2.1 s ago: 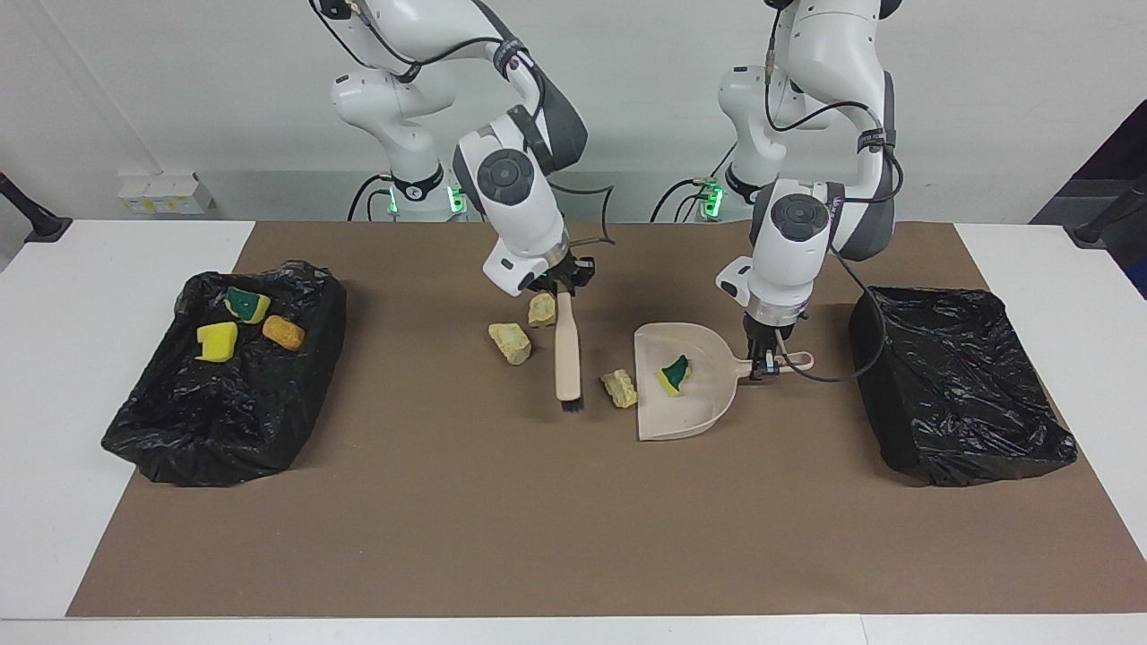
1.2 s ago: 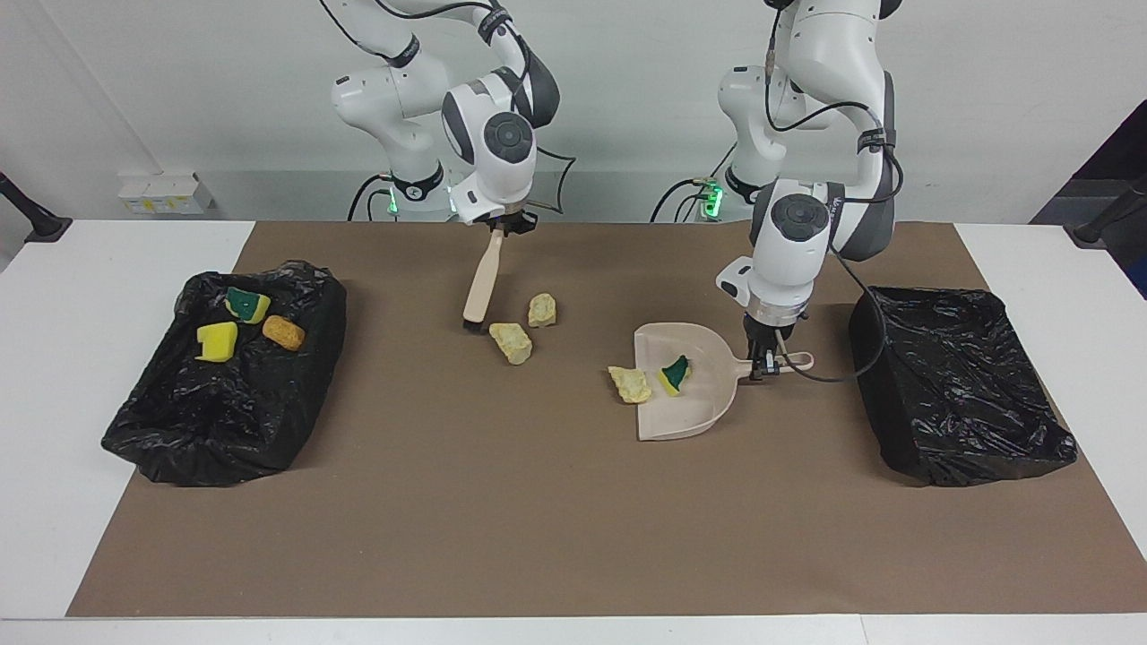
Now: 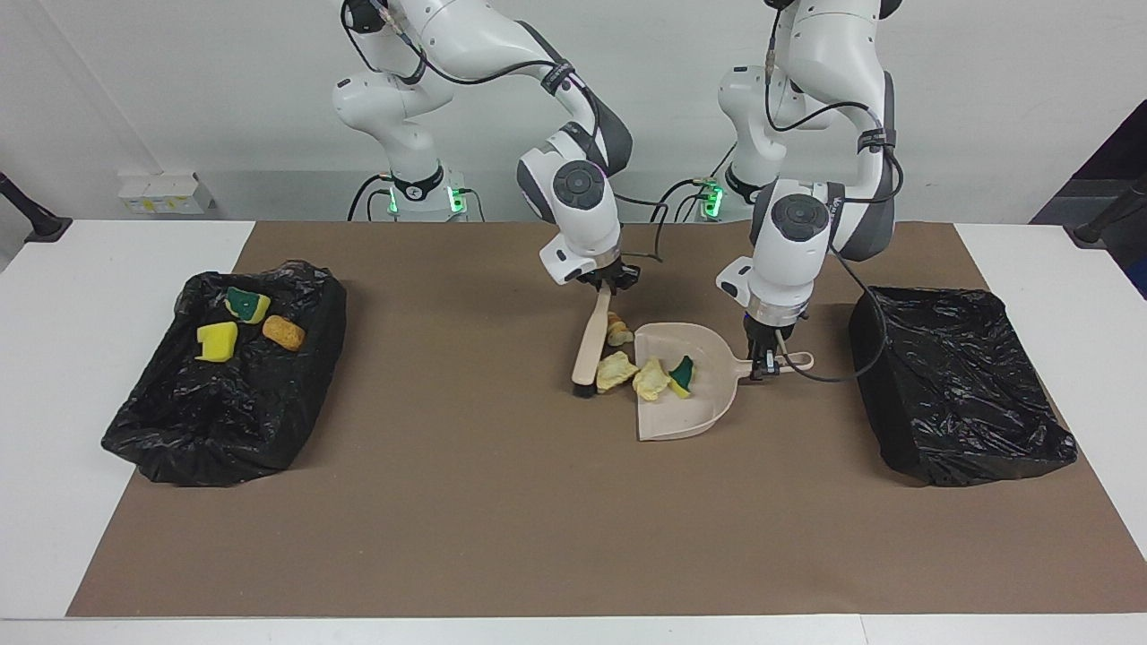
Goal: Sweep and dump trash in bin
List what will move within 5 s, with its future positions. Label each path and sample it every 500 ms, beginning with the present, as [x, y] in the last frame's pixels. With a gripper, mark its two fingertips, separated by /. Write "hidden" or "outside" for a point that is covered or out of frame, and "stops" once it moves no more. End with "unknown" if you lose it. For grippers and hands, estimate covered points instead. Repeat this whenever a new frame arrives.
beige hand brush: [593, 337] [635, 340] [604, 333] [597, 331] [636, 330] [632, 330] [576, 329] [529, 328] [507, 324] [530, 309] [577, 287]
beige dustpan: [699, 378] [699, 378] [699, 378] [699, 378] [699, 378] [699, 378] [699, 378] [701, 379] [713, 383] [766, 382] [876, 368]
green and yellow sponge: [681, 376] [708, 378] [713, 378] [713, 378] [712, 371] [711, 368] [710, 369] [712, 370] [724, 374] [779, 373] [894, 359]
yellow pastry piece: [651, 380] [677, 383] [681, 383] [681, 383] [698, 392] [708, 397] [708, 396] [710, 397] [723, 400] [781, 398] [904, 379]
large yellow pastry piece: [615, 371] [649, 376] [648, 375] [647, 374] [674, 379] [688, 380] [685, 378] [687, 379] [700, 383] [757, 381] [872, 366]
small yellow pastry piece: [617, 331] [631, 345] [633, 349] [633, 349] [670, 355] [690, 359] [688, 360] [690, 361] [702, 363] [752, 361] [855, 346]
robot's left gripper: [754, 365]/[757, 379] [754, 365]/[757, 379] [754, 365]/[757, 379] [754, 365]/[757, 379] [754, 365]/[757, 379] [754, 365]/[757, 379] [754, 365]/[757, 379] [755, 365]/[758, 379] [773, 369]/[777, 382] [805, 369]/[811, 383] [949, 333]/[962, 346]
robot's right gripper: [600, 290]/[612, 292] [643, 292]/[656, 293] [609, 279]/[621, 279] [586, 284]/[599, 284] [641, 291]/[653, 290] [625, 288]/[637, 287] [557, 273]/[571, 272] [511, 280]/[525, 279] [478, 270]/[492, 269] [501, 263]/[514, 261] [562, 240]/[574, 239]

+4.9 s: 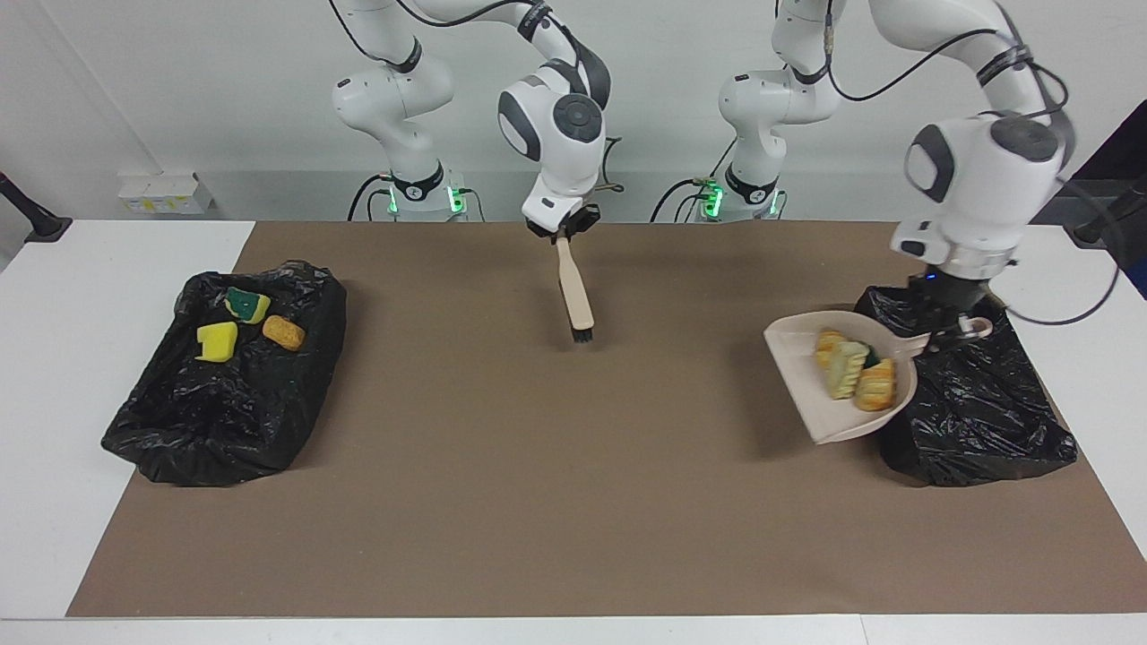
beige dustpan: [851, 371] [982, 357] [1047, 345] [1065, 341] [1082, 336] [1097, 330] [1099, 328] [1130, 312] [1137, 299] [1119, 299] [1041, 330]
green and yellow sponge: [867, 362] [1005, 348] [1067, 331] [1064, 326] [1037, 358] [1014, 382] stops
yellow pastry piece: [876, 383] [1023, 361] [1086, 346] [1068, 350] [973, 379] stops
large yellow pastry piece: [846, 369] [986, 352] [1038, 342] [1000, 360] [933, 385] stops
small yellow pastry piece: [832, 349] [954, 334] [1011, 323] [1019, 322] [987, 327] [939, 322] stops
robot's left gripper: [922, 340]/[932, 354] [1049, 304]/[1068, 315] [1109, 282]/[1130, 292] [1136, 280]/outside outside outside outside outside outside outside [1125, 253]/[1143, 267]
robot's right gripper: [553, 242]/[565, 240] [580, 245]/[592, 245] [574, 247]/[598, 248] [543, 254]/[589, 257] [471, 268]/[525, 267] [356, 279]/[416, 274] [280, 256]/[347, 253] [263, 230]/[329, 229] stops

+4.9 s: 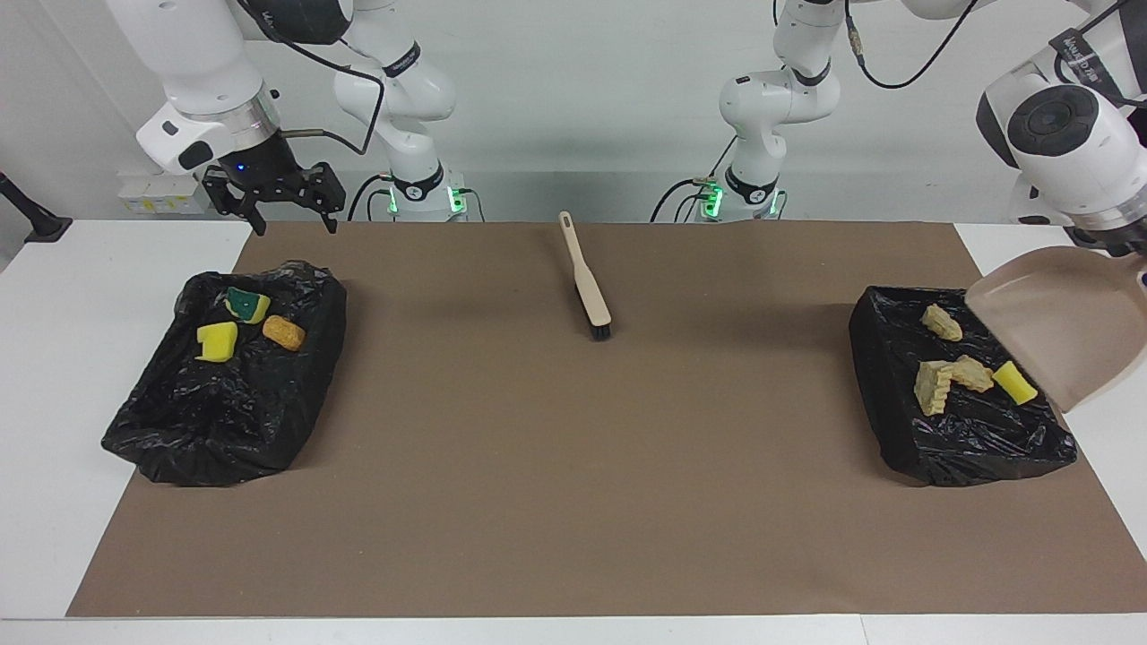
beige dustpan: [1068, 322] [927, 361] [819, 387] [704, 407] [640, 416] [617, 425] [609, 434] stops
robot's left gripper: outside [992, 288]/[1011, 300] [847, 314]/[867, 322] [697, 341]/[715, 346] [638, 349]/[655, 351] [598, 376]/[614, 377] [602, 385]/[643, 384] [726, 329]/[786, 332] [849, 231]/[917, 236] [894, 218]/[963, 224] [893, 214]/[963, 219]

